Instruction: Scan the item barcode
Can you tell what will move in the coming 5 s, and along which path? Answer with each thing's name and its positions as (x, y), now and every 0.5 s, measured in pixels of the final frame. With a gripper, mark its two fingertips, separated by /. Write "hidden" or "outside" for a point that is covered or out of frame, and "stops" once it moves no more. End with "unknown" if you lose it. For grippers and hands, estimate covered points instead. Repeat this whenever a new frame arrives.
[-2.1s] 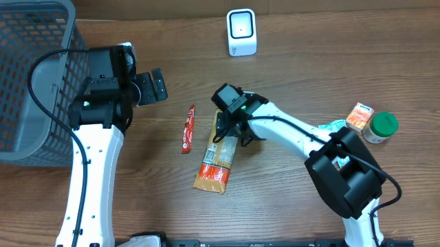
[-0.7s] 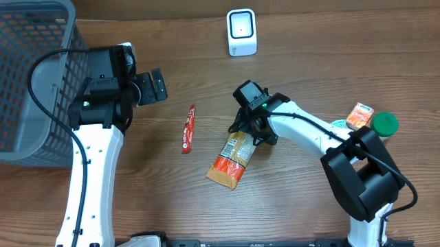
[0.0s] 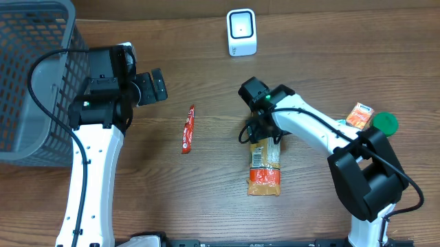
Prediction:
spaghetti pack with orange ends: (265, 145) (265, 145) (266, 146) (268, 146) (269, 147) (268, 147) (268, 146) (266, 144) (277, 110) (307, 45) hidden
right gripper: (250, 139)/(279, 141) (247, 132)/(285, 132) (249, 139)/(282, 135) (250, 147)/(279, 138) (248, 150)/(278, 139) (251, 148)/(277, 139) (255, 146)/(275, 138) (257, 143)/(272, 138) (270, 121)/(287, 115) (299, 48)/(317, 47) (252, 19)/(265, 15)

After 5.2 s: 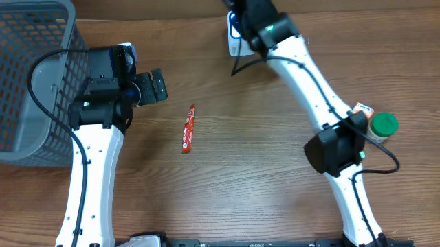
spaghetti pack with orange ends: hidden (241, 8) (234, 3) (232, 7) (232, 5) (263, 36) (300, 77) (311, 128) (316, 139) stops
right gripper: (234, 7)/(245, 3) (225, 10)/(234, 1) (224, 7)/(232, 0) (224, 11)/(231, 1) (224, 9)/(231, 1) (253, 37)/(265, 33) (290, 75)/(307, 74) (304, 121)/(318, 121) (295, 120)/(328, 120) (262, 94)/(301, 96) (214, 106)/(232, 113)

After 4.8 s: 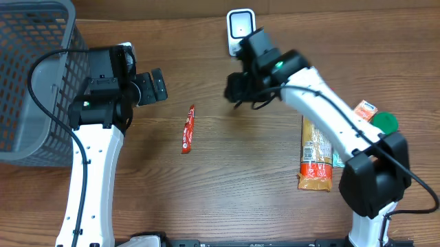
red Nescafe stick sachet: (188, 130) (188, 130) hidden hidden (188, 130) (188, 130) (191, 132) (195, 137) (192, 144) (190, 147) (190, 148)
right gripper: (230, 96)/(250, 100) (191, 122)/(205, 133) (179, 141)/(195, 150) (196, 144)/(212, 148) (207, 143)/(223, 144) (192, 148)/(203, 152) (189, 149)/(197, 154) (189, 147)/(196, 153) (206, 143)/(211, 154) (211, 143)/(217, 155) (209, 144)/(215, 155)

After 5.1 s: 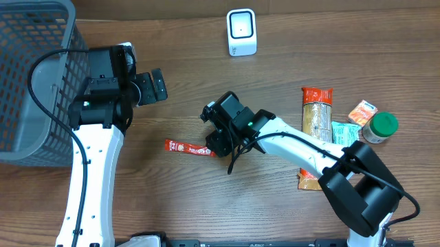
red Nescafe stick sachet: (190, 148) (190, 148) (188, 149) (190, 147) (197, 142) (204, 137) (215, 118) (222, 101) (232, 110) (275, 99) (296, 95)
right gripper: (209, 144)/(214, 154) (208, 145)/(212, 155) (207, 150)/(206, 158) (207, 149)/(205, 155) (212, 144)/(210, 149) (217, 139)/(215, 144) (236, 123)/(236, 126) (250, 109)/(254, 108) (267, 115)/(272, 113) (314, 110)/(320, 108) (335, 110)/(342, 106)

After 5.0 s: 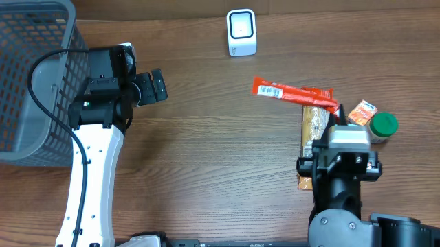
red Nescafe stick sachet: (296, 95) (270, 107) (269, 92) (267, 61) (250, 14) (230, 16) (239, 29) (242, 33) (243, 33) (243, 31) (243, 29)
right gripper: (335, 110)/(342, 106) (308, 110)/(314, 109) (301, 96)/(305, 94) (289, 70)/(291, 66) (262, 32)/(263, 28) (239, 37)/(241, 33) (245, 47)/(247, 43) (248, 50)/(250, 47) (249, 50)/(251, 46) (248, 47)/(251, 44) (248, 45)/(250, 41)

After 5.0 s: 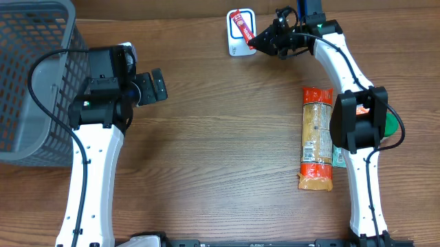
red Nescafe stick sachet: (243, 29) (245, 32) (245, 34) (246, 35) (281, 40) (305, 76) hidden hidden (346, 139) stops
right gripper: (248, 45)/(250, 41) (250, 47)/(252, 44) (252, 49)/(254, 45) (252, 50)/(254, 47) (290, 58)/(292, 54) (313, 87)/(316, 84) (337, 119)/(341, 117) (339, 134)/(358, 136) (328, 139)/(376, 147) (325, 126)/(378, 139) (321, 107)/(372, 123)

